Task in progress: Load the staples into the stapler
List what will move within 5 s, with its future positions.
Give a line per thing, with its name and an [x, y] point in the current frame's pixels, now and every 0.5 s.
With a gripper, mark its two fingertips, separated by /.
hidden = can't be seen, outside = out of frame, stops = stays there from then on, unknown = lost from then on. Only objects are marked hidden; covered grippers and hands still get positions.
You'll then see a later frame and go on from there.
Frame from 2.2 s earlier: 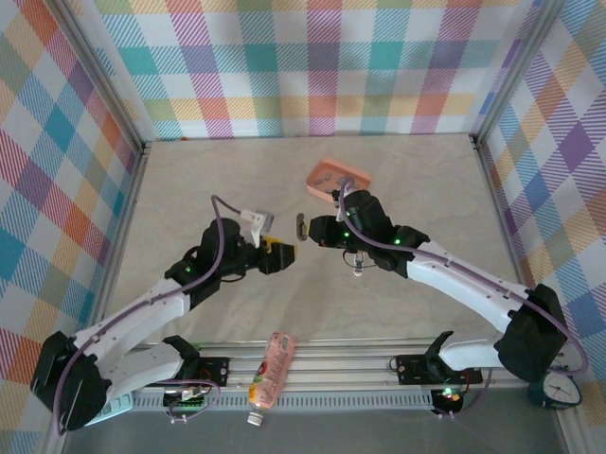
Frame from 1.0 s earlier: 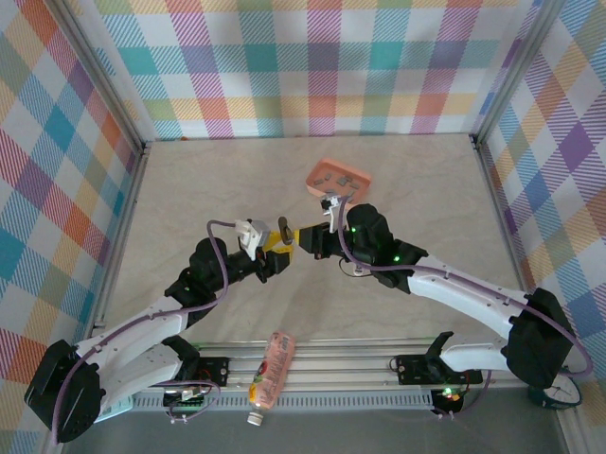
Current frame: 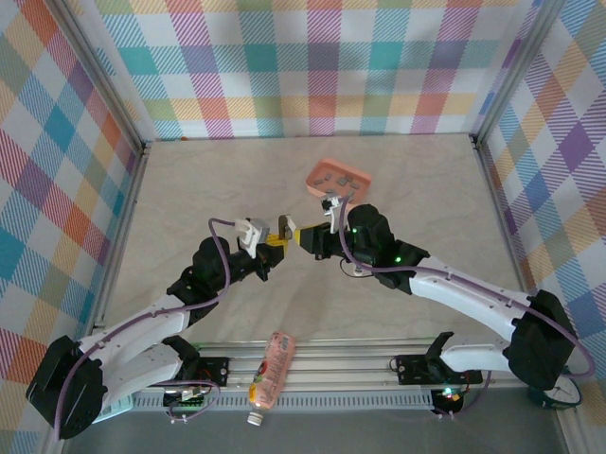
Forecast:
beige stapler: [286, 228] [290, 236] [296, 245] [302, 261] [303, 256] [306, 233] [306, 232] [307, 233] [308, 231] [310, 228] [312, 223]
robot's left gripper: [285, 241]/[287, 242] [282, 246]/[284, 248] [286, 255]/[287, 257] [291, 266]/[292, 267] [296, 261]/[296, 261] [305, 246]/[306, 246] [307, 246]/[308, 246] [308, 246]/[308, 246] [310, 250]/[311, 250] stops
robot's right gripper: [296, 233]/[300, 232] [304, 237]/[308, 236] [316, 241]/[319, 240] [316, 231]/[323, 232] [318, 220]/[331, 221] [313, 256]/[330, 244] [310, 245]/[326, 229] [314, 240]/[329, 227] [320, 218]/[334, 208] [318, 210]/[330, 201] [314, 212]/[324, 207]

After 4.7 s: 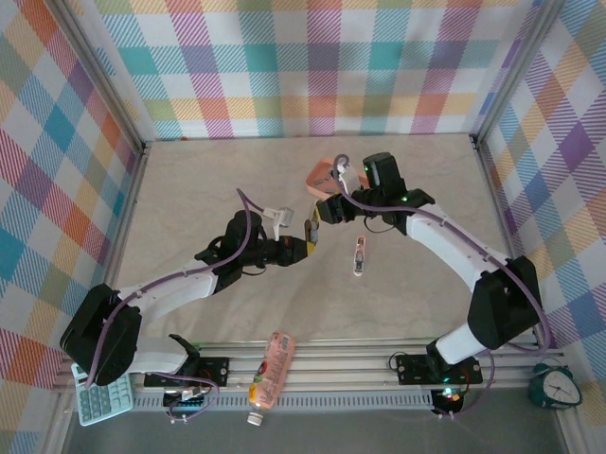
beige stapler: [312, 227] [312, 220] [309, 216] [309, 215] [309, 215] [316, 227] [326, 242] [335, 257] stops
robot's left gripper: [313, 249]/[313, 249] [313, 243]/[313, 243] [310, 238]/[310, 238] [310, 238]/[310, 238] [310, 239]/[310, 239] [304, 242]/[311, 241] [275, 251]/[293, 245] [255, 262]/[276, 252] stops
robot's right gripper: [316, 209]/[327, 202] [314, 215]/[324, 213] [317, 222]/[327, 222] [305, 227]/[316, 228] [304, 216]/[311, 217] [310, 217]/[315, 217] [327, 236]/[332, 236] [333, 261]/[339, 261] [333, 255]/[339, 255] [330, 258]/[339, 259] [327, 255]/[344, 257]

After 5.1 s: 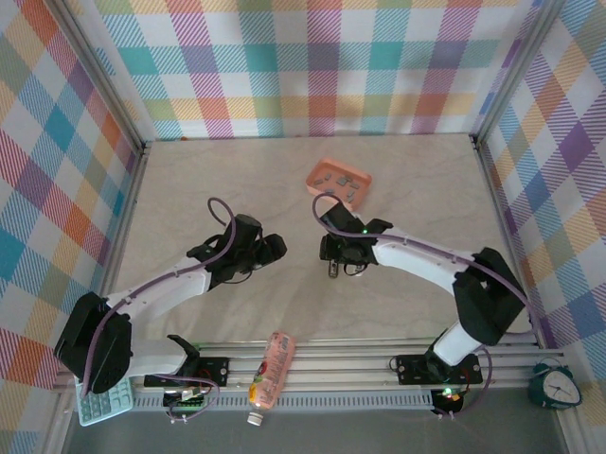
pink plastic tray: [338, 184] [338, 184] [338, 184] [338, 184] [339, 186] [346, 195] [354, 199] [362, 203] stops
strip of staples: [354, 184] hidden hidden [354, 184] [355, 186] [361, 193] [368, 200] [375, 207] [378, 210] stops
strip of staples: [328, 176] [328, 176] [328, 176] [328, 176] [328, 179] [331, 191] [338, 195] [345, 200] stops
robot's left gripper: [259, 257]/[279, 247] [261, 245]/[281, 234] [259, 244]/[279, 232] [263, 243]/[283, 231] [263, 243]/[283, 231] [264, 243]/[284, 232] stops
robot's right gripper: [327, 251]/[345, 253] [338, 214]/[357, 218] [354, 197]/[369, 202] [355, 188]/[366, 193] [360, 196]/[366, 198] [372, 202]/[377, 203] [391, 207]/[398, 206] [386, 193]/[397, 194] [371, 198]/[382, 199] [374, 206]/[383, 207] [377, 206]/[381, 206]

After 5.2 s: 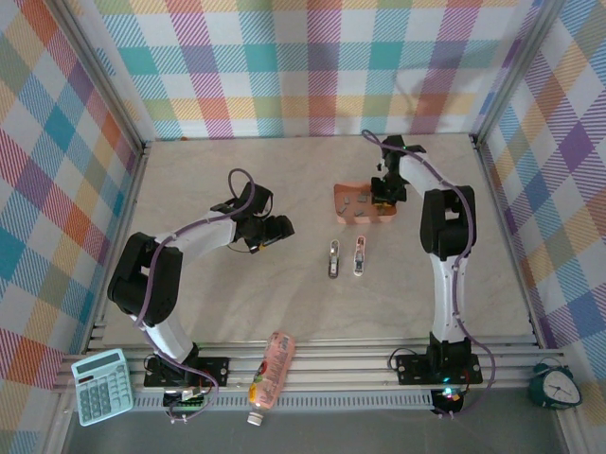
strip of staples: [380, 209] hidden hidden [389, 273] [392, 285] [392, 286] [392, 286] [392, 286] [392, 286] [392, 286] [390, 280]
robot's left gripper: [266, 244]/[288, 233] [263, 226]/[285, 220] [259, 234]/[281, 230] [259, 230]/[281, 227] stops
robot's right gripper: [376, 204]/[380, 205] [377, 196]/[381, 197] [379, 228]/[384, 228] [385, 267]/[389, 268] [388, 280]/[392, 281] [389, 277]/[398, 279] [389, 278]/[399, 279] [387, 280]/[397, 281] stops

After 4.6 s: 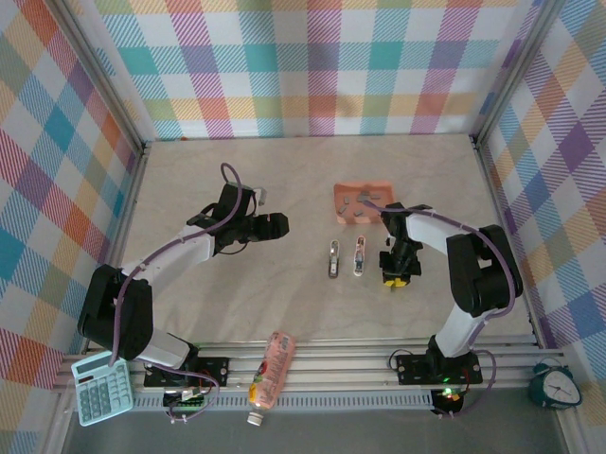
strip of staples: [392, 286] [390, 279] hidden hidden [358, 267] stops
robot's right gripper: [390, 284]/[395, 285] [387, 273]/[391, 274] [365, 266]/[368, 266] [357, 257]/[361, 258] [356, 252]/[359, 252] [358, 255]/[361, 255] [358, 258]/[361, 258] [357, 259]/[360, 259] [355, 260]/[362, 260] [357, 248]/[365, 248] [365, 215]/[374, 215]

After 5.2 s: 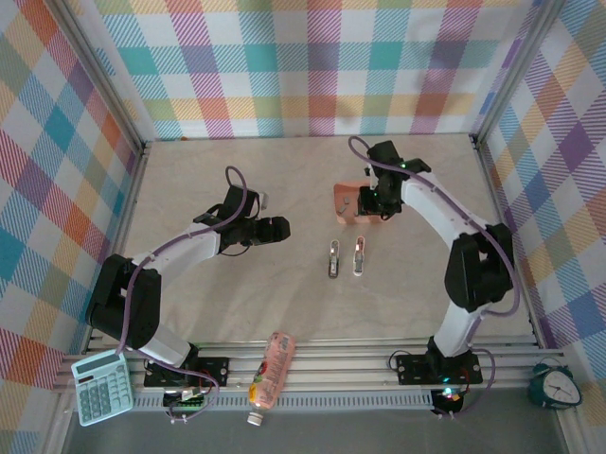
pink plastic tray: [365, 202] [365, 202] [375, 208] [387, 216] stops
strip of staples: [346, 201] [346, 201] [355, 205] [368, 211] [371, 214] [371, 214] [370, 213] [370, 213] [369, 213] hidden hidden
robot's right gripper: [365, 210]/[374, 210] [369, 201]/[377, 202] [379, 211]/[388, 212] [406, 229]/[415, 230] [390, 207]/[400, 207] [367, 209]/[376, 209] [365, 207]/[374, 207] [367, 212]/[375, 212] [368, 213]/[373, 212] [373, 208]/[377, 208] [392, 243]/[397, 244]

